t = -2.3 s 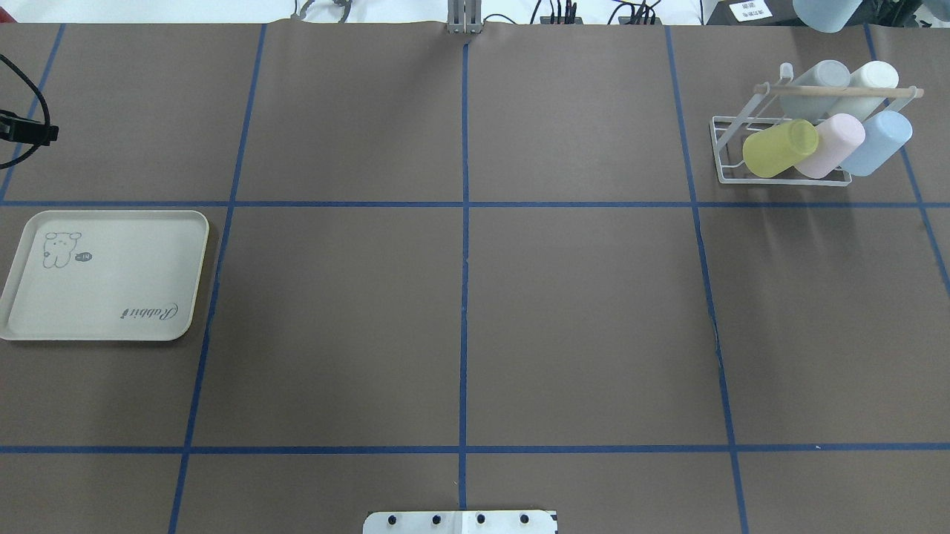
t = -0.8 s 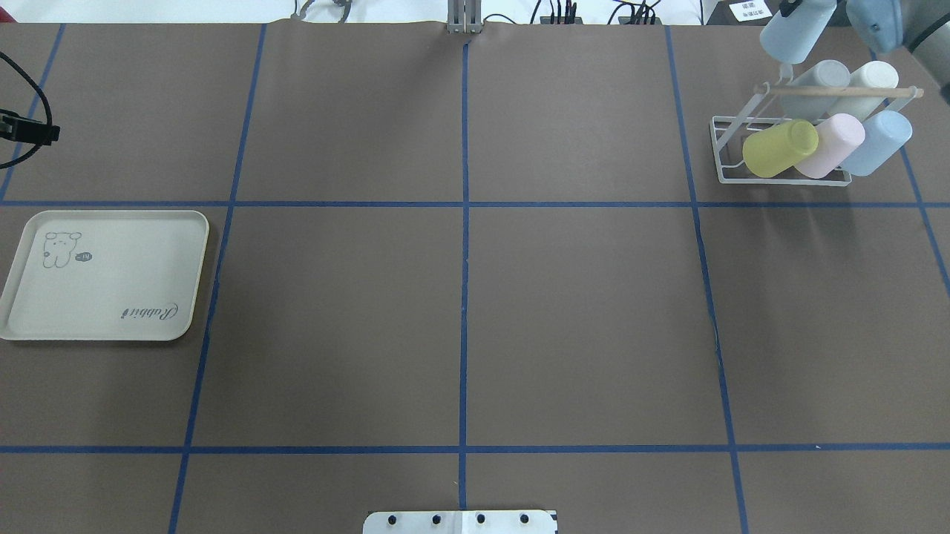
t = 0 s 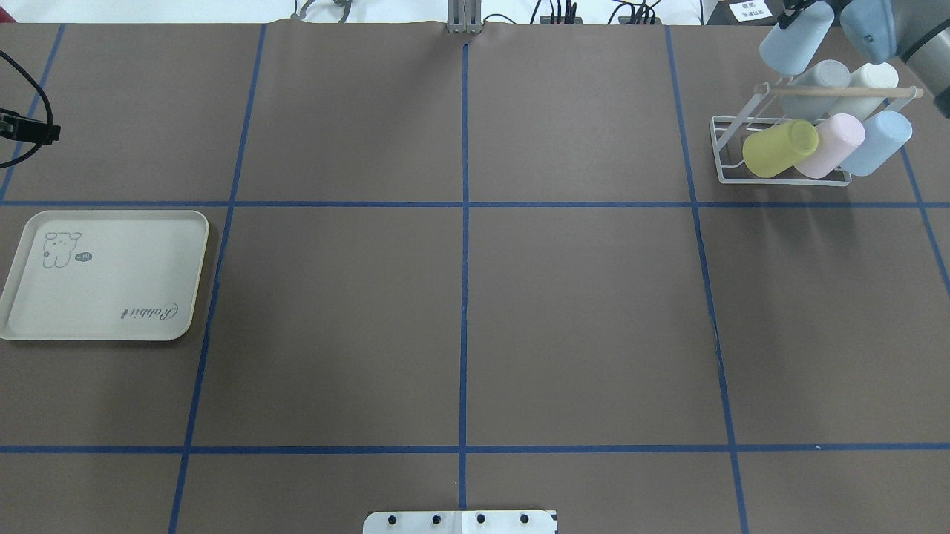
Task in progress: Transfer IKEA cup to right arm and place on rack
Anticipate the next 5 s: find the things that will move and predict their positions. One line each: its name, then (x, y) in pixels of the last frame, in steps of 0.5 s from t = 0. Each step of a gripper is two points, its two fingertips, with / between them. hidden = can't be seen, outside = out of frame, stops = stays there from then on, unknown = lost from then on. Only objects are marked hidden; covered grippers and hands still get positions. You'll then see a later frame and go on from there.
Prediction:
light blue cup: (797, 39) (798, 45) (797, 55) (793, 65) (789, 74) (780, 82) stops
robot's left gripper: outside/(54, 131) outside/(56, 131) outside/(56, 131) outside/(56, 131) outside/(56, 131) outside/(57, 130) outside/(58, 128) outside/(58, 122) outside/(5, 111) outside outside
robot's right gripper: (780, 24)/(817, 22) (782, 31)/(819, 28) (780, 42)/(817, 39) (768, 58)/(805, 55) (769, 64)/(805, 60) (768, 69)/(805, 65) (765, 66)/(816, 61) (785, 39)/(839, 36) (827, 32)/(887, 33) (878, 87)/(936, 91) (923, 137)/outside

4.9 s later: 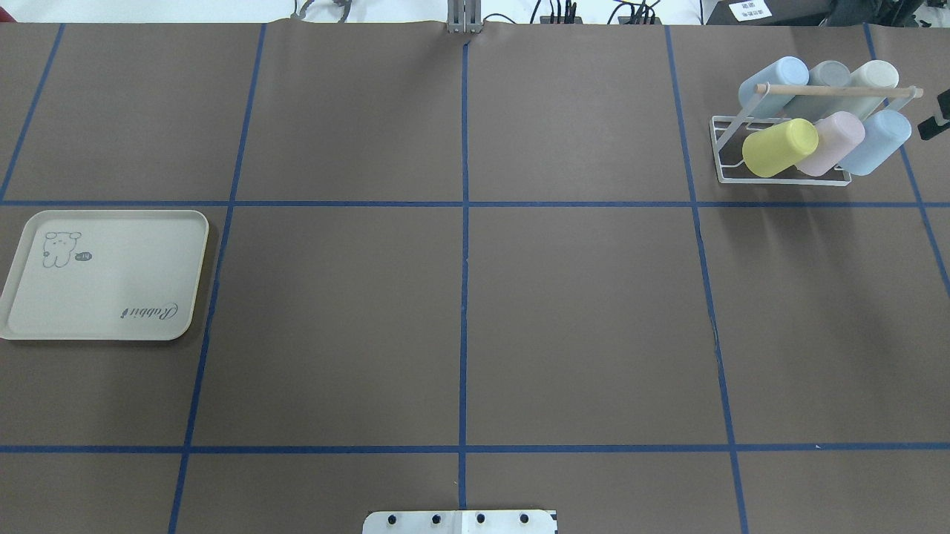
robot's right gripper: (916, 128)/outside (946, 158)/outside outside outside outside outside outside outside outside outside outside

